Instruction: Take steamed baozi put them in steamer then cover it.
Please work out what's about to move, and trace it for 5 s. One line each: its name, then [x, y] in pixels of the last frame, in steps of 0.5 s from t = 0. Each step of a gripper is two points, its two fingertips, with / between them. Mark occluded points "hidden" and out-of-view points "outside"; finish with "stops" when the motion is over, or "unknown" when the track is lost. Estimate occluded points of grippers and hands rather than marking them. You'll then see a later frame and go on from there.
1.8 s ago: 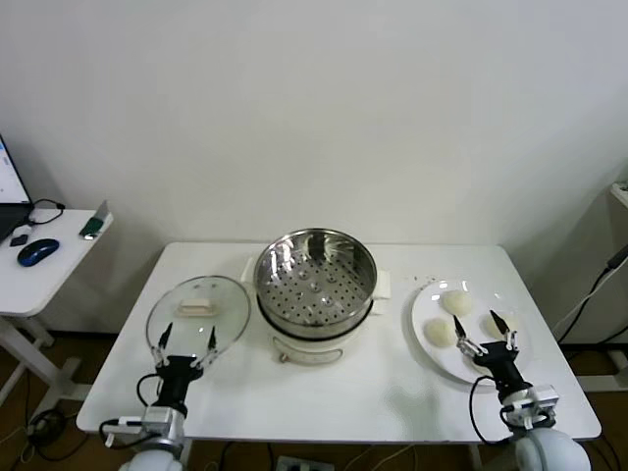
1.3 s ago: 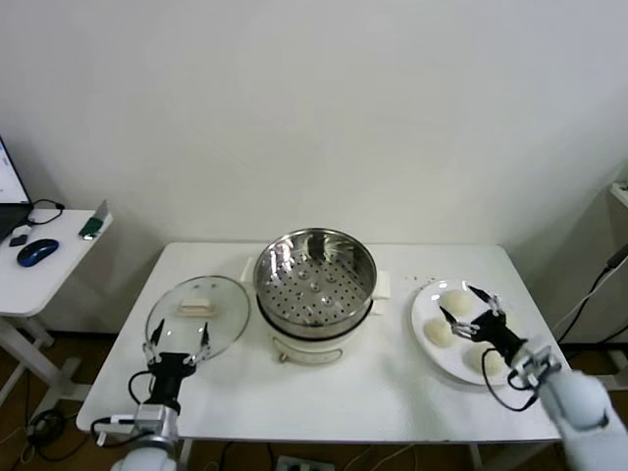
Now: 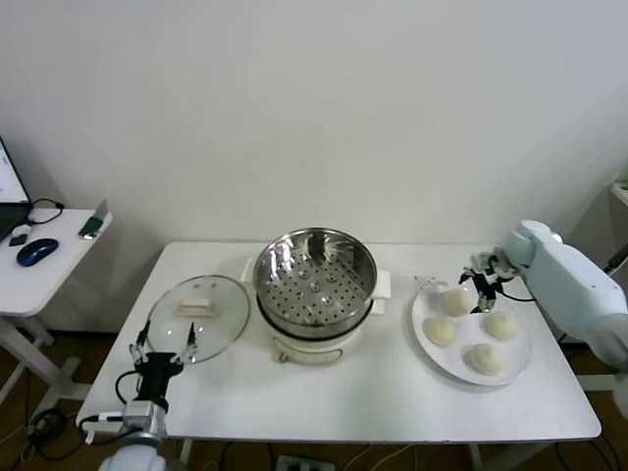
white steamed bun: [456, 302] [454, 302] [445, 277] [436, 252] [414, 228] [347, 217] [320, 245] [313, 260] stops
robot's left gripper: [148, 320]/[190, 321] [148, 322]/[190, 323] [146, 322]/[189, 324] [144, 326]/[186, 327] [149, 332]/[192, 333] [151, 333]/[193, 336] [154, 334]/[196, 337] [155, 339]/[197, 341] stops
robot's right gripper: [459, 286]/[470, 315] [454, 289]/[465, 316] [455, 291]/[466, 315] [448, 266]/[462, 288] [387, 206]/[411, 223] [323, 221]/[352, 228] [302, 252]/[331, 252] [301, 261]/[333, 261] [304, 245]/[338, 247] [361, 212]/[387, 236] [433, 265]/[447, 297]

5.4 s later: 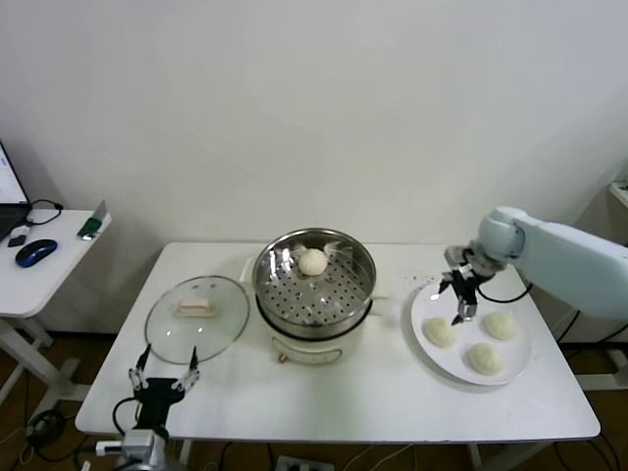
white steamed bun: [441, 332] [440, 331] [440, 330] [430, 323] [384, 289] [337, 255] [306, 243] [298, 264] [290, 285] stops
robot's left gripper: [149, 343]/[193, 345] [147, 347]/[191, 348] [150, 349]/[193, 351] [149, 350]/[193, 351] [157, 349]/[201, 351] [161, 346]/[205, 349] [161, 352]/[205, 355] stops
robot's right gripper: [445, 301]/[456, 332] [443, 318]/[453, 349] [440, 319]/[449, 348] [441, 310]/[448, 335] [412, 233]/[415, 257] [337, 210]/[339, 235] [305, 246]/[307, 272] [297, 269]/[300, 295] [294, 273]/[298, 304] [325, 252]/[331, 283] [413, 265]/[422, 299]

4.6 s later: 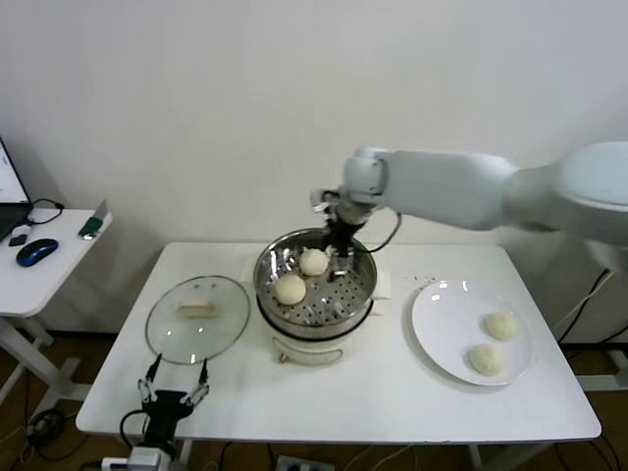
white steamed bun: [486, 359] [486, 359] [486, 359] [486, 359] [486, 359] [473, 326] [461, 293] [400, 247] [343, 270] [325, 303] [322, 309]
robot's left gripper: [160, 353]/[204, 357] [159, 352]/[203, 356] [158, 354]/[202, 358] [153, 364]/[198, 367] [156, 366]/[200, 369] [156, 366]/[200, 369] [157, 364]/[201, 368] [165, 366]/[208, 371] [162, 364]/[206, 369] [160, 367]/[203, 371] [159, 369]/[203, 373]
robot's right gripper: [341, 248]/[346, 280] [431, 275]/[441, 309] [478, 324]/[492, 359] [483, 343]/[498, 378] [483, 344]/[498, 376] [480, 339]/[494, 366] [448, 275]/[471, 298] [380, 238]/[412, 249] [323, 271]/[355, 272] [310, 306]/[342, 304] [304, 305]/[341, 302]

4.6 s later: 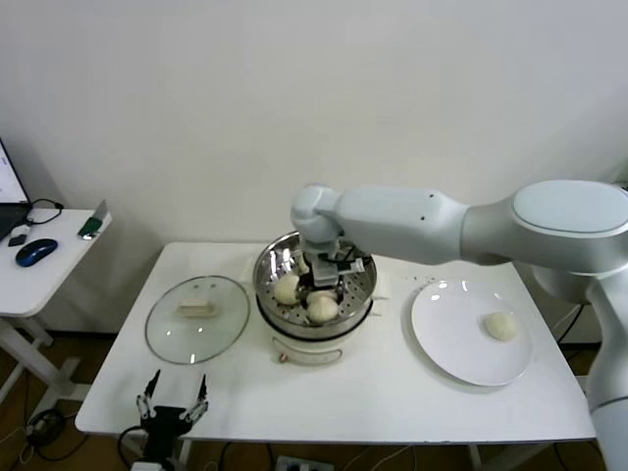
white steamed bun: [501, 326] [501, 326] [501, 326] [501, 326] [501, 326] [501, 326] [501, 326] [496, 309] [461, 259] [410, 238] [362, 250]
robot's left gripper: [159, 368]/[203, 372] [159, 369]/[203, 373] [162, 364]/[205, 369] [160, 354]/[204, 359] [156, 358]/[200, 362] [158, 361]/[201, 365] [159, 360]/[203, 365] [159, 361]/[203, 366] [170, 358]/[213, 364] [187, 353]/[230, 360] [195, 349]/[238, 358]
robot's right gripper: [309, 309]/[341, 306] [303, 300]/[341, 298] [344, 239]/[376, 258] [452, 260]/[470, 291] [499, 299]/[513, 331] [507, 309]/[520, 341] [499, 314]/[511, 344] [498, 308]/[508, 332] [461, 248]/[468, 272] [392, 202]/[396, 226] [354, 232]/[359, 256]

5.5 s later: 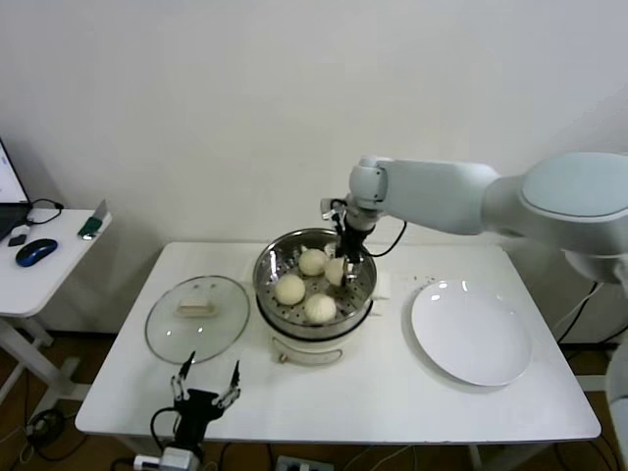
robot's left gripper: [194, 350]/[236, 359] [192, 353]/[234, 361] [192, 351]/[234, 359] [185, 349]/[227, 357] [177, 343]/[221, 351] [164, 330]/[208, 341] [160, 312]/[192, 333] [179, 302]/[191, 328] [189, 291]/[194, 315] [195, 280]/[199, 304] [198, 275]/[201, 294]
robot's right gripper: [341, 262]/[347, 286] [344, 263]/[349, 291] [346, 249]/[351, 279] [358, 214]/[357, 247] [385, 204]/[370, 235] [414, 209]/[386, 230] [455, 240]/[422, 249] [479, 278]/[445, 283] [486, 297]/[451, 302] [488, 301]/[453, 305] [487, 304]/[451, 308]

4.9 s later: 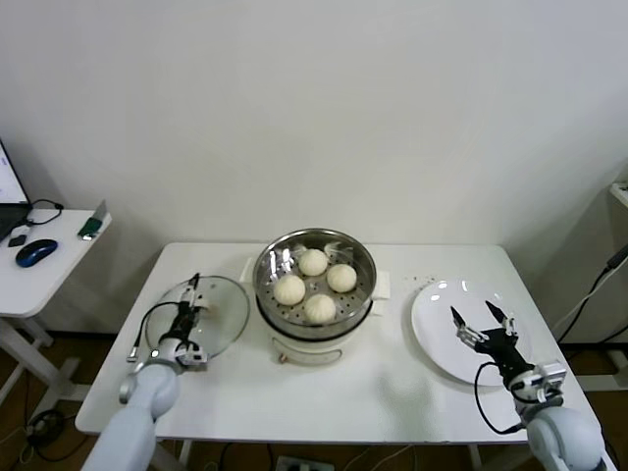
glass lid with cream handle: [197, 319] [194, 314] [182, 305] [154, 283] [201, 262] [251, 266] [301, 270] [317, 274] stops
robot's left gripper: [197, 274]/[200, 296] [197, 279]/[198, 288] [186, 276]/[187, 278] [160, 251]/[160, 254] [197, 225]/[198, 228] [288, 226]/[288, 229] [325, 232]/[325, 235] [320, 234]/[320, 237] [317, 238]/[318, 240] stops
robot's right gripper: [487, 303]/[451, 308] [486, 304]/[450, 309] [487, 301]/[452, 307] [484, 295]/[449, 302] [479, 288]/[445, 296] [484, 290]/[449, 297] stops

